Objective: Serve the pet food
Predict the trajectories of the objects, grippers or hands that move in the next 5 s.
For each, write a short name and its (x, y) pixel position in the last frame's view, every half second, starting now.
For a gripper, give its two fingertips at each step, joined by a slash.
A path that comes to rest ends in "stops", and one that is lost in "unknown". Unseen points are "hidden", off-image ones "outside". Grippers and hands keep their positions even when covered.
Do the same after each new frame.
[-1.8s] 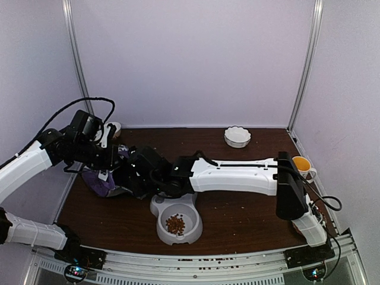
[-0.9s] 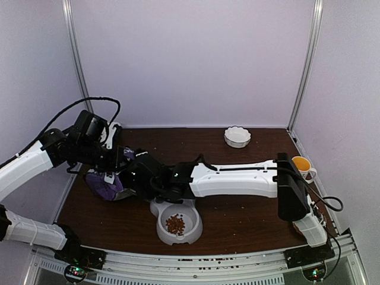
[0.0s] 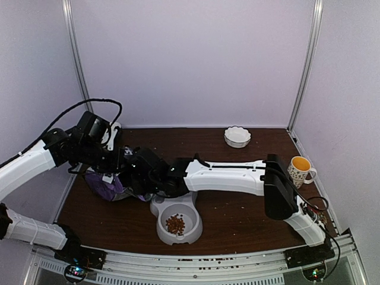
metal scoop: hidden hidden hidden (131, 183) (134, 180) (136, 175) (139, 175) (142, 175) (145, 175) (148, 178) (151, 182)
robot's right gripper: (136, 183)/(139, 182) (133, 186)/(135, 186) (132, 186)/(134, 186) (134, 185)/(135, 186) (139, 180)/(141, 181) (143, 175)/(144, 176) (148, 174)/(149, 175) (150, 173)/(151, 175) (153, 173)/(155, 175) (157, 178)/(159, 179) (159, 182)/(162, 183)

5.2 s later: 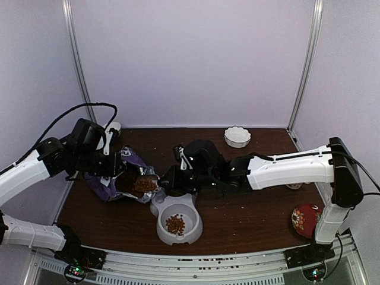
metal scoop: (151, 184) (153, 185) (152, 187) (150, 182) (150, 181) (151, 178) (156, 180) (162, 182) (169, 185) (181, 186) (192, 189)
robot's left gripper: (124, 167)/(124, 167) (123, 167)/(124, 167) (123, 167)/(123, 167) (121, 166)/(121, 166) (120, 166)/(120, 166) (113, 162)/(114, 162) (109, 159)/(109, 159) (107, 158)/(107, 158) stops
robot's right gripper: (160, 182)/(162, 183) (161, 183)/(163, 184) (160, 186)/(162, 187) (160, 182)/(161, 184) (161, 182)/(162, 183) (163, 180)/(164, 182) (167, 178)/(168, 180) (176, 184)/(177, 185) (184, 187)/(185, 188) (196, 189)/(196, 190) (207, 191)/(208, 192)

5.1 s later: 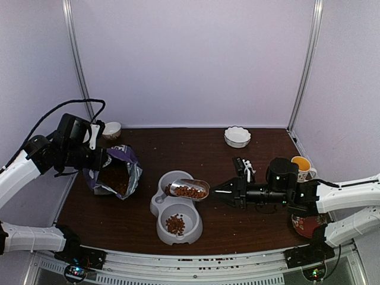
metal scoop: (195, 190) (199, 196) (201, 203) (202, 210) (202, 211) (202, 210) (203, 209) (204, 205) (200, 206) (210, 201) (240, 178)
robot's right gripper: (210, 192)/(210, 193) (212, 198)/(213, 199) (209, 209)/(211, 210) (210, 210)/(212, 211) (210, 211)/(212, 211) (210, 210)/(212, 210) (210, 209)/(213, 209) (212, 204)/(215, 205) (205, 206)/(208, 206) (211, 198)/(213, 198) (249, 181)/(250, 183)

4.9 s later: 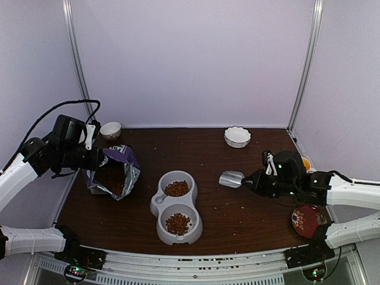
metal scoop: (236, 180) (250, 174) (249, 173) (246, 174) (247, 176) (248, 179) (249, 181) (250, 184) (246, 187) stops
robot's right gripper: (242, 182)/(244, 183) (256, 176)/(257, 178) (253, 175)/(253, 177) (249, 179)/(252, 185) (248, 178)/(258, 189) (249, 177)/(265, 189) (251, 171)/(272, 180) (248, 176)/(270, 182) (232, 197)/(255, 196) (228, 215)/(251, 208) (221, 190)/(246, 185)

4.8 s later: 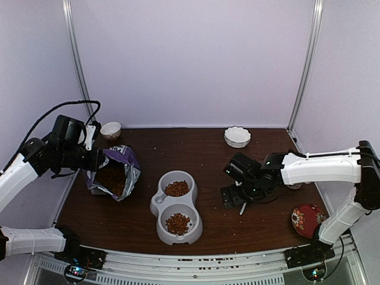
purple and silver pet food bag: (112, 172) (113, 173) (115, 175) (115, 176) (114, 176) (113, 177) (118, 174) (124, 171) (137, 165) (152, 164) (163, 159)
grey double pet bowl: (176, 207) (176, 207) (176, 207) (176, 207) (176, 207) (176, 207) (176, 207) (176, 207) (177, 208) (183, 211) (189, 215)
robot's left gripper: (103, 159)/(104, 159) (107, 161)/(107, 161) (107, 163)/(107, 163) (107, 164)/(107, 164) (107, 165)/(107, 165) (107, 165)/(107, 165) (109, 165)/(110, 165) (104, 161)/(117, 163) (99, 151)/(115, 156) (107, 146)/(122, 159) (119, 145)/(129, 164)
robot's right gripper: (224, 203)/(248, 196) (195, 175)/(219, 172) (147, 179)/(166, 178) (133, 179)/(146, 180) (124, 181)/(130, 182) (127, 182)/(127, 182) (137, 174)/(137, 174) (151, 160)/(152, 160) (164, 149)/(164, 149) (181, 144)/(182, 144) (191, 139)/(191, 139)

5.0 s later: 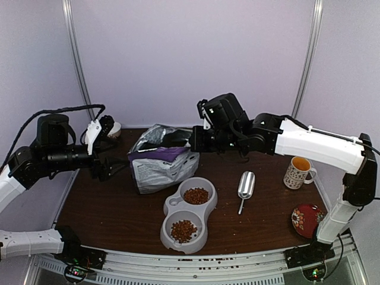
purple and silver pet food bag: (164, 159) (165, 160) (165, 161) (161, 165) (153, 170) stops
robot's left gripper: (119, 144)/(129, 163) (127, 145)/(133, 160) (138, 154)/(138, 155) (125, 161)/(125, 162) (118, 168)/(118, 168) (121, 172)/(122, 172) (124, 171)/(124, 171) (127, 172)/(127, 172) (128, 172)/(128, 172) (128, 172)/(128, 172) (124, 168)/(125, 168)
robot's right gripper: (191, 140)/(191, 140) (191, 140)/(191, 140) (192, 140)/(193, 141) (206, 106)/(228, 100) (202, 139)/(213, 114) (208, 164)/(207, 135) (208, 158)/(202, 129) (203, 158)/(195, 131) (189, 162)/(183, 144) (181, 160)/(179, 153) (179, 151)/(179, 151)

